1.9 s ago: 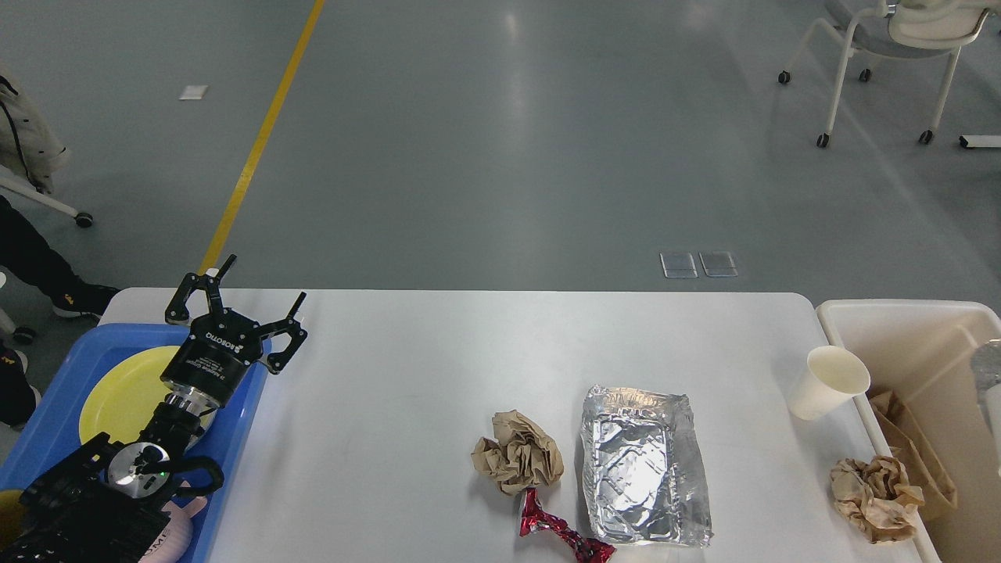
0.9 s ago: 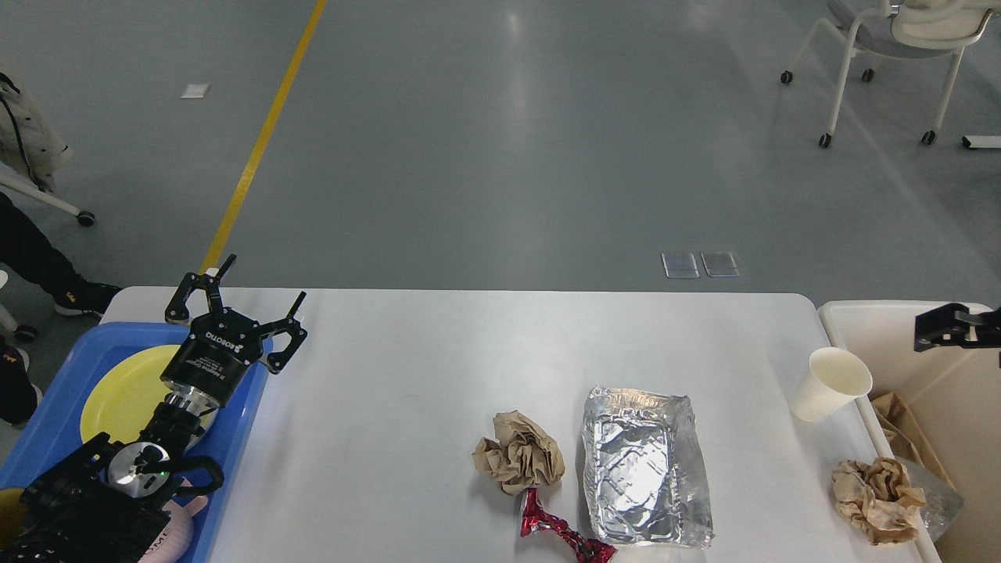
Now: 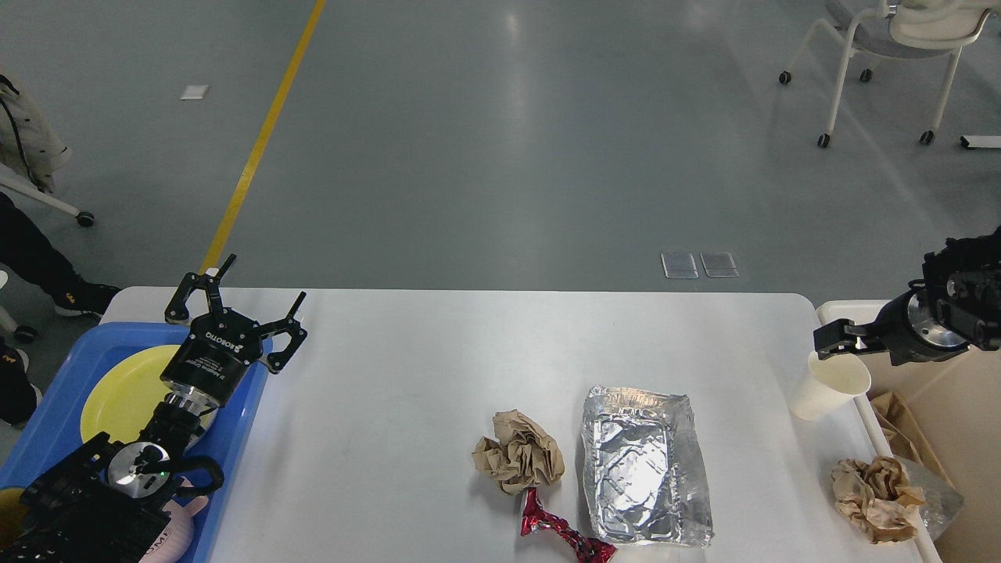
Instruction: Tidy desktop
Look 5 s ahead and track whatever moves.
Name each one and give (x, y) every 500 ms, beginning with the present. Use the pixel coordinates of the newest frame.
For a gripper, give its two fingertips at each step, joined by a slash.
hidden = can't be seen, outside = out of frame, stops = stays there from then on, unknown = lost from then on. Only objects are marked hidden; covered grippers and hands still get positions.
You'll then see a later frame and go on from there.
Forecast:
white paper cup: (829, 383) (827, 383) (825, 324) (831, 270) (957, 314) (937, 418) hidden hidden hidden hidden hidden
robot's right gripper: (823, 346)/(890, 351) (848, 371)/(865, 371) (838, 369)/(838, 369) (861, 249)/(861, 249) outside (963, 421)/outside (924, 376)/(995, 394) (834, 319)/(911, 340) (906, 461)/(988, 465) (857, 491)/(929, 506) (853, 486)/(877, 490)

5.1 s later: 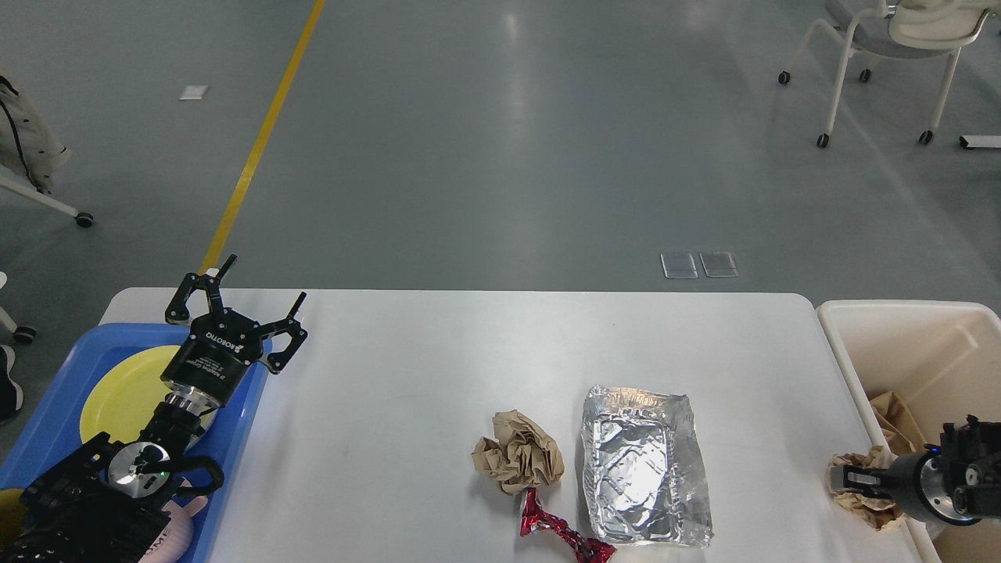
crumpled brown paper: (870, 489) (863, 429) (913, 240) hidden hidden (918, 463) (910, 479) stops
robot's right gripper: (861, 485)/(861, 485) (876, 399)/(876, 399) (930, 189)/(930, 189) outside outside (999, 406)/outside (940, 358)/outside (807, 201)/(886, 219) (764, 266)/(840, 278) (710, 422)/(775, 427) (676, 446)/(737, 454)

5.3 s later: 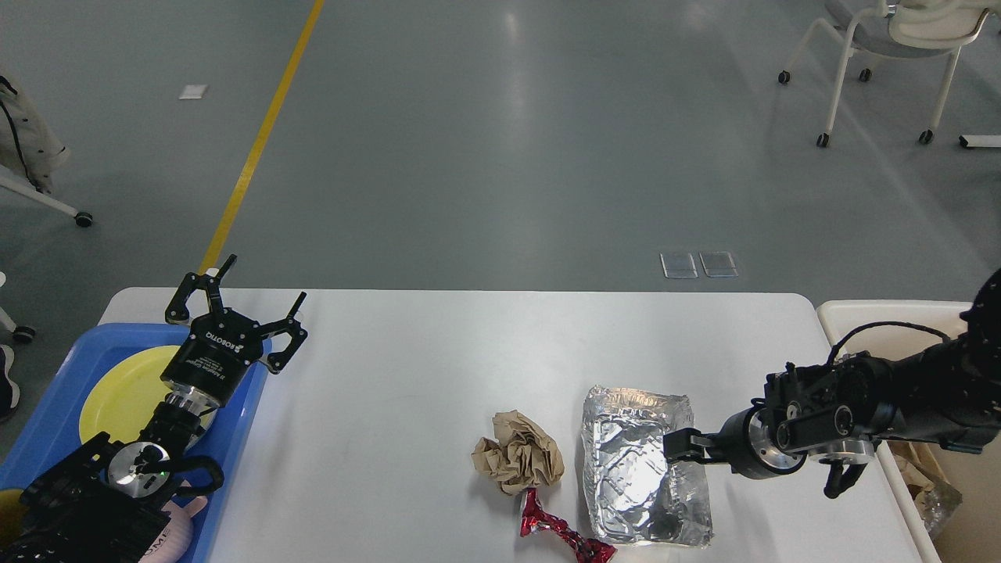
aluminium foil tray: (644, 466) (664, 419) (706, 321) (855, 248) (944, 349) (949, 448) (945, 485) (943, 499) (943, 499) hidden hidden
robot's right gripper: (674, 454)/(724, 462) (696, 463)/(696, 463) (730, 378)/(730, 378) (910, 173)/(910, 173) outside (976, 421)/outside (953, 341)/outside (715, 223)/(791, 234) (527, 396)/(590, 404) (486, 433)/(545, 435) (495, 446)/(552, 449)

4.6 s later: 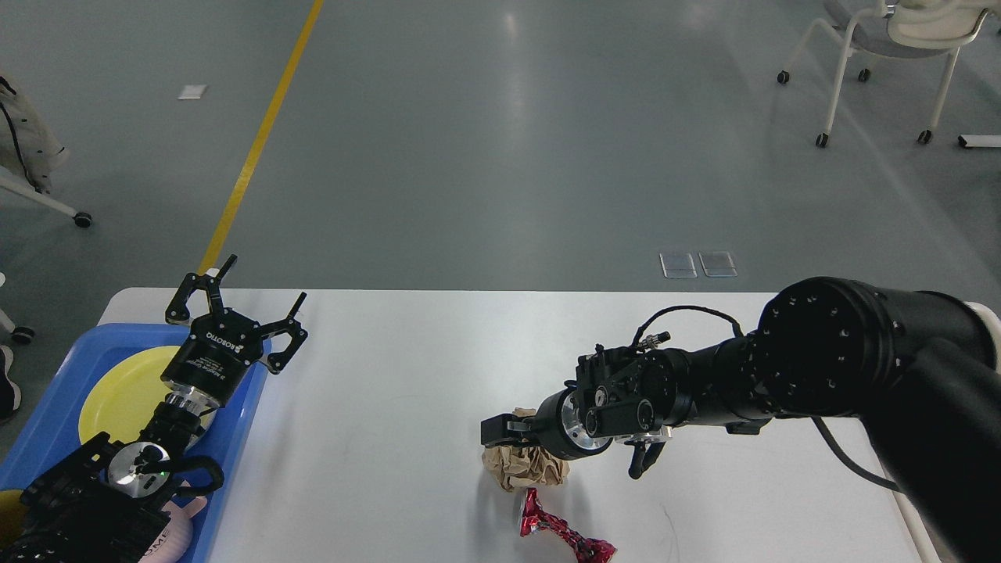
crumpled brown paper: (524, 450) (529, 453) (534, 447) (561, 426) (685, 250) (968, 255) (920, 419) (878, 390) (877, 389) (877, 389) hidden
robot's right gripper: (488, 435)/(546, 438) (496, 448)/(553, 451) (533, 447)/(533, 447) (544, 435)/(544, 435) (656, 258)/(656, 258) (946, 254)/(946, 254) (924, 394)/(999, 405) (889, 323)/(961, 340) (751, 131)/(828, 144) (617, 447)/(681, 446) (551, 538)/(610, 529)

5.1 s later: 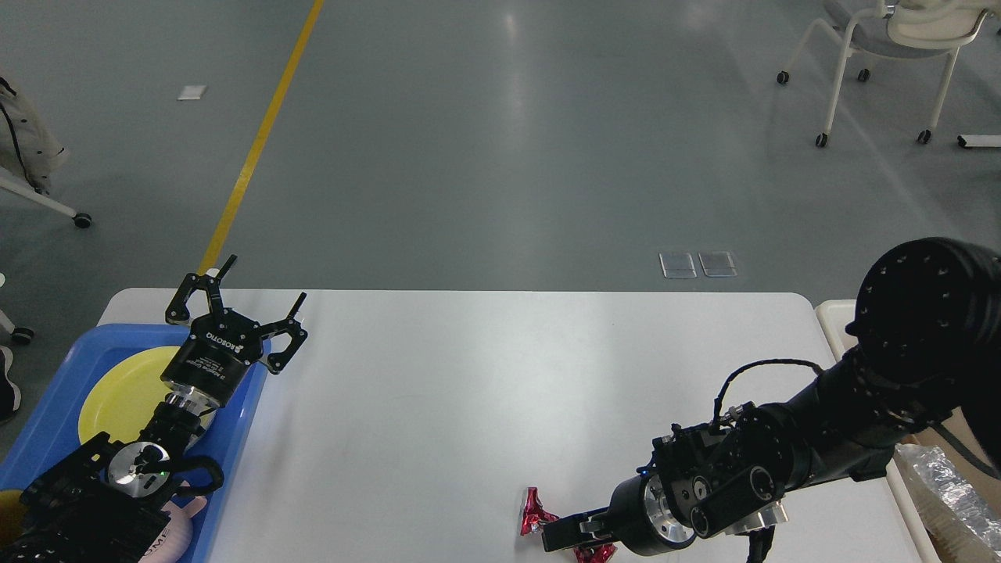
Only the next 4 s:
crushed red can: (565, 529) (565, 529) (568, 527) (614, 478) (819, 252) (989, 281) (918, 407) hidden hidden
robot's right gripper: (547, 539)/(605, 529) (538, 544)/(594, 533) (551, 535)/(579, 529) (587, 499)/(587, 499) (782, 251)/(782, 251) outside (893, 399)/(963, 409) (896, 221)/(910, 275) unknown

